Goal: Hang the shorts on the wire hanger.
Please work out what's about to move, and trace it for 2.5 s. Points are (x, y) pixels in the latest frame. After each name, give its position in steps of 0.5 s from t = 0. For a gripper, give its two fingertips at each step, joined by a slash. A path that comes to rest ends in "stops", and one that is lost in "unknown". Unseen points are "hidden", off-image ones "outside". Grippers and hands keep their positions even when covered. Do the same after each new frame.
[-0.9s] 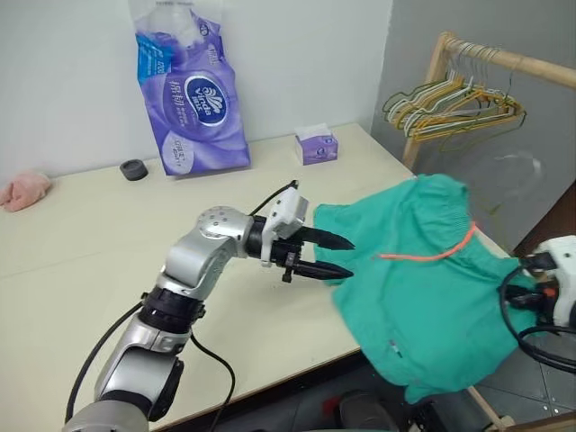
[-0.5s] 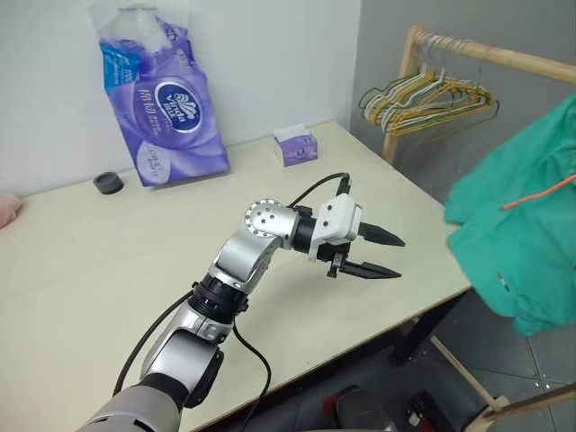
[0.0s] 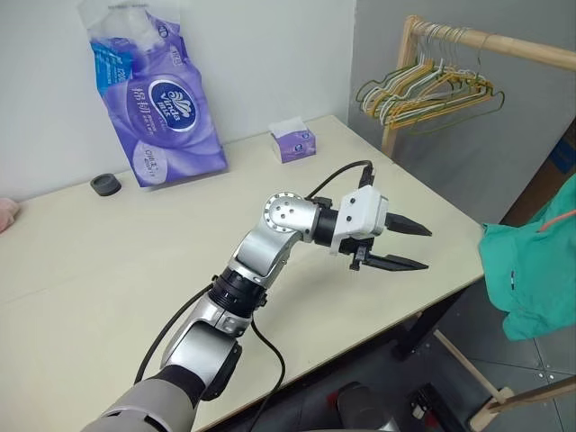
green shorts with orange drawstring: (544, 266) (545, 259) (544, 251) (542, 243) (546, 247) (562, 334)
left gripper: (432, 234)/(428, 267) (457, 222)/(455, 257) (453, 213)/(452, 246) (441, 204)/(442, 236) (340, 183)/(352, 204) (213, 232)/(214, 247)
right gripper: outside outside outside outside (410, 185)/(449, 160) (338, 220)/(368, 199)

